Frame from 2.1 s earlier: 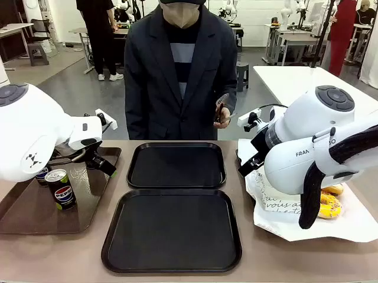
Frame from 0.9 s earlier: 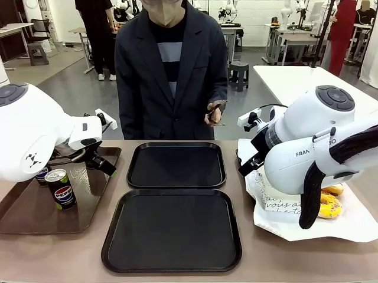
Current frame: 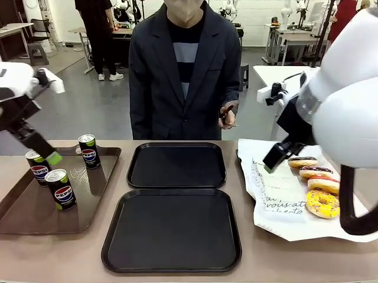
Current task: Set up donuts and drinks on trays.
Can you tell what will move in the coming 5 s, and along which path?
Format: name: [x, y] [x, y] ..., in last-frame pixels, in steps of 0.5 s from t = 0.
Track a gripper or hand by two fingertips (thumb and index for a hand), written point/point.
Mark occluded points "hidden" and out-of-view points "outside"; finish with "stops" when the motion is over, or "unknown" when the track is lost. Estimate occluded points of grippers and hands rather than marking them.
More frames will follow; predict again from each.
chocolate glazed donut: [302, 162] [302, 162] [302, 162] [303, 162] [303, 162] [301, 157] [301, 134] [272, 118] [222, 113] [181, 111] [174, 121]
white paper holder with script: [269, 165] [269, 165] [269, 165] [269, 165] [269, 165] [269, 165] [269, 165] [252, 158] [210, 142] [175, 129] [175, 131]
metal tongs: [228, 113] [229, 114] [242, 117] [297, 134] [307, 142] [303, 140] [293, 129] [267, 119] [236, 114] [208, 111] [207, 109]
human hand on the left: outside outside outside outside outside outside [196, 134]/[193, 142] [232, 141]/[231, 152] [194, 128]/[194, 138] [162, 119]/[164, 127] [161, 120]/[162, 128]
human hand on the right: [223, 109]/[228, 124] [224, 110]/[231, 126] [242, 114]/[246, 128] [286, 125]/[299, 131] [299, 135]/[315, 139] [296, 135]/[310, 137] [286, 125]/[296, 127] [260, 116]/[267, 123] [236, 112]/[240, 120] [216, 110]/[216, 119] [214, 110]/[212, 119]
robot's left gripper: [59, 160]/[41, 144] [61, 159]/[42, 144] [26, 119]/[22, 133] outside outside outside outside outside outside outside [47, 141]/[11, 141]
robot's right gripper: [290, 152]/[266, 167] [309, 154]/[282, 171] [352, 152]/[333, 140] outside outside stops

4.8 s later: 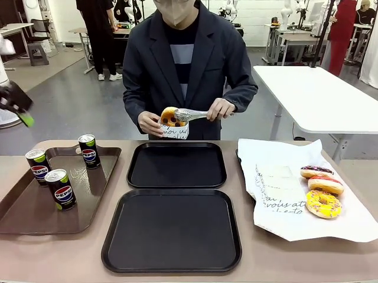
black Pepsi can: [61, 189] [61, 189] [61, 189] [61, 189] [61, 189] [60, 189] [59, 190] [51, 183] [34, 169] [19, 166] [29, 169]
chocolate glazed donut: [174, 119] [174, 124] [193, 191] [203, 214] [214, 238] stops
white paper holder with script: [174, 129] [177, 133] [196, 205] [204, 224] [211, 243] stops
metal tongs: [201, 114] [216, 102] [225, 107] [224, 109] [223, 110] [221, 109] [218, 108] [237, 111] [291, 124] [338, 141] [339, 145]
human hand on the left: [161, 119]/[162, 126] [161, 123]/[163, 131] [178, 185]/[178, 199] [169, 152]/[167, 162] [159, 120]/[157, 125] outside outside outside outside outside [162, 137]/[161, 141]
human hand on the right: [210, 111]/[209, 119] [219, 108]/[217, 119] [221, 110]/[222, 119] [220, 113]/[221, 121] [219, 116]/[221, 124] [216, 114]/[219, 122] [213, 112]/[216, 121] [234, 112]/[241, 122] [292, 120]/[304, 128] [339, 133]/[349, 142] [339, 138]/[348, 148]
robot's left gripper: [27, 122]/outside [64, 163]/[29, 163] [65, 167]/[31, 167] [67, 173]/[34, 173] [73, 179]/[42, 179] [74, 181]/[44, 181] [65, 187]/[50, 188] [62, 182]/[52, 182] [40, 161]/[14, 162] [31, 161]/[5, 162] [35, 162]/[8, 163]

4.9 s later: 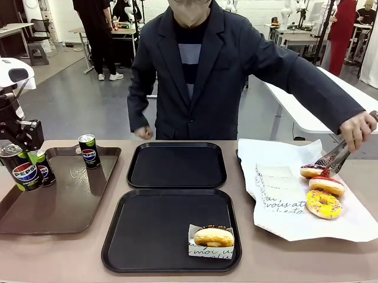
black Pepsi can: [21, 167] [63, 175] [103, 185] [127, 187] [146, 186] [118, 208] [92, 225] [67, 232] [95, 219] [133, 205] [149, 206]
chocolate donut with sprinkles: [316, 172] [302, 151] [283, 134] [250, 116] [191, 135] [186, 135] [190, 153] [206, 196] [209, 205] stops
white paper holder with script: [274, 176] [274, 176] [274, 176] [230, 154] [189, 144] [186, 144] [190, 161] [205, 204] [209, 212] stops
metal tongs: [344, 147] [320, 137] [292, 130] [265, 116] [219, 120] [220, 108] [224, 101] [233, 100] [228, 97] [219, 94] [211, 94]
human hand on the left: [151, 133]/[148, 137] [209, 150]/[210, 158] [257, 163]/[262, 175] [216, 143]/[218, 151] [175, 136]/[176, 144] [172, 133]/[172, 142] [175, 148]/[175, 158] [189, 189]/[189, 204] outside outside outside
human hand on the right: [344, 140]/[353, 151] [318, 129]/[328, 138] [291, 121]/[302, 129] [270, 109]/[279, 118] [228, 108]/[228, 119] [229, 106]/[230, 116] [230, 103]/[232, 114] [230, 102]/[235, 113] [224, 102]/[227, 111] [215, 102]/[215, 109] [207, 101]/[206, 109]
robot's left gripper: [33, 162]/[7, 163] [77, 169]/[54, 166] [114, 185]/[94, 176] [139, 190]/[121, 179] [157, 188]/[140, 177] [154, 196]/[137, 185] [84, 231]/[62, 222] [75, 231]/[52, 222] [81, 229]/[58, 220] [148, 202]/[129, 193] [159, 210]/[141, 202]

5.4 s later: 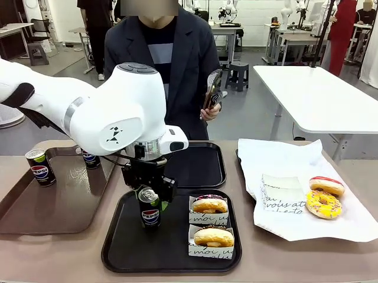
red glazed donut: [327, 186] [327, 186] [327, 186] [326, 186] [325, 186] [312, 160] [276, 132] [253, 118] [252, 112] [253, 109] [249, 105]
white paper holder with script: [279, 187] [279, 187] [279, 187] [279, 187] [279, 187] [279, 187] [279, 187] [279, 187] [279, 187] [273, 180] [247, 160]
metal tongs: [213, 95] [231, 100] [281, 113] [333, 140] [352, 159] [330, 142] [279, 128] [250, 121] [247, 118] [247, 117] [244, 114]
human hand on the left: outside outside outside outside outside outside outside [167, 119]/[167, 127] [218, 146]/[214, 152] [252, 162]/[247, 171] [234, 150]/[233, 164]
human hand on the right: [207, 100]/[207, 110] [230, 104]/[231, 114] [286, 111]/[292, 120] [333, 131]/[345, 142] [345, 153]/[354, 169] [330, 129]/[340, 140] [275, 120]/[283, 128] [244, 119]/[250, 126] [241, 117]/[247, 124] [241, 115]/[247, 122] [239, 114]/[244, 121]
robot's left gripper: [163, 207]/[142, 198] [161, 203]/[131, 191] [148, 200]/[114, 188] [145, 184]/[111, 175] [74, 134]/[39, 132] [45, 136]/[8, 137] [44, 136]/[8, 137] [45, 138]/[10, 139] [51, 140]/[20, 141] [49, 150]/[19, 151] [52, 157]/[24, 158]

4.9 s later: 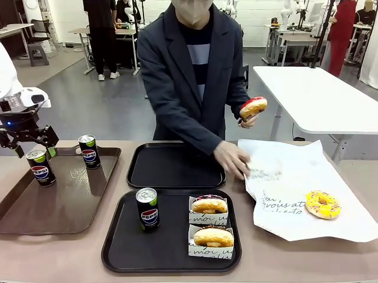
black Pepsi can: [41, 168] [41, 168] [40, 168] [40, 169] [21, 162] [10, 158] [21, 152] [38, 142] [88, 131] [95, 136] [78, 151]
red glazed donut: [253, 108] [232, 94] [191, 91] [174, 110] [178, 124] [190, 149] [200, 165] stops
white paper holder with script: [264, 170] [181, 121] [172, 119] [173, 121] [179, 134] [192, 157] [202, 173] stops
metal tongs: [247, 116] [234, 106] [209, 101] [204, 105] [216, 99] [225, 95] [224, 95] [220, 96] [207, 94] [214, 93] [230, 92]
human hand on the left: [250, 160]/[249, 174] [170, 113]/[167, 124] [161, 109]/[160, 117] [161, 110]/[162, 116] [165, 125]/[168, 132] [177, 148]/[181, 157] [173, 151]/[174, 159] [149, 132]/[146, 137] outside outside outside
human hand on the right: [241, 115]/[247, 121] [232, 108]/[234, 117] [216, 99]/[214, 107] [210, 97]/[208, 107] [219, 101]/[218, 109] [222, 101]/[225, 109] [218, 98]/[223, 108] [213, 98]/[219, 108] [203, 98]/[208, 107] [209, 97]/[215, 106] [222, 95]/[229, 105]
robot's left gripper: [52, 155]/[23, 156] [54, 161]/[26, 162] [52, 163]/[31, 164] [49, 164]/[32, 164] [36, 149]/[15, 148] [19, 153]/outside [21, 152]/outside [52, 138]/[31, 136] [101, 128]/[83, 124] [136, 128]/[122, 123] [143, 140]/[129, 135]

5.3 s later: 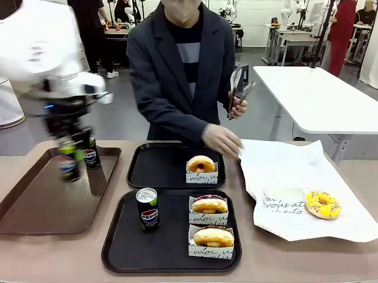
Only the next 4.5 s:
black Pepsi can: [68, 159] [51, 168] [34, 176] [25, 182] [37, 175] [54, 166] [63, 165] [84, 160] [105, 155] [97, 160]
yellow donut with sprinkles: [323, 204] [323, 204] [323, 204] [323, 204] [319, 202] [270, 160] [205, 109] [204, 125] [202, 140] [201, 150]
white paper holder with script: [284, 202] [238, 171] [192, 141] [165, 118] [166, 113] [171, 117] [182, 125] [189, 137] [197, 148] [201, 156]
metal tongs: [239, 91] [256, 109] [272, 126] [294, 151] [311, 173] [277, 146] [230, 98] [239, 88] [249, 79] [253, 74]
human hand on the left: [243, 147]/[240, 153] [208, 134]/[206, 141] [174, 121]/[172, 129] [154, 110]/[153, 118] [156, 106]/[155, 114] [161, 108]/[161, 118] [170, 115]/[172, 126] [177, 128]/[180, 137] [183, 141]/[187, 149] [179, 141]/[180, 147]
human hand on the right: [230, 94]/[238, 105] [245, 106]/[255, 114] [260, 117]/[272, 123] [278, 136]/[294, 141] [292, 154]/[309, 162] [270, 132]/[280, 141] [239, 95]/[243, 104] [241, 89]/[245, 98] [244, 82]/[247, 92] [243, 79]/[245, 89]
robot's left gripper: [82, 158]/[68, 151] [34, 178]/[18, 171] [35, 180]/[20, 173] [35, 180]/[20, 173] [47, 175]/[32, 167] [64, 168]/[51, 159] [65, 167]/[52, 158] [106, 147]/[95, 139] [143, 142]/[133, 136] [102, 158]/[93, 151]

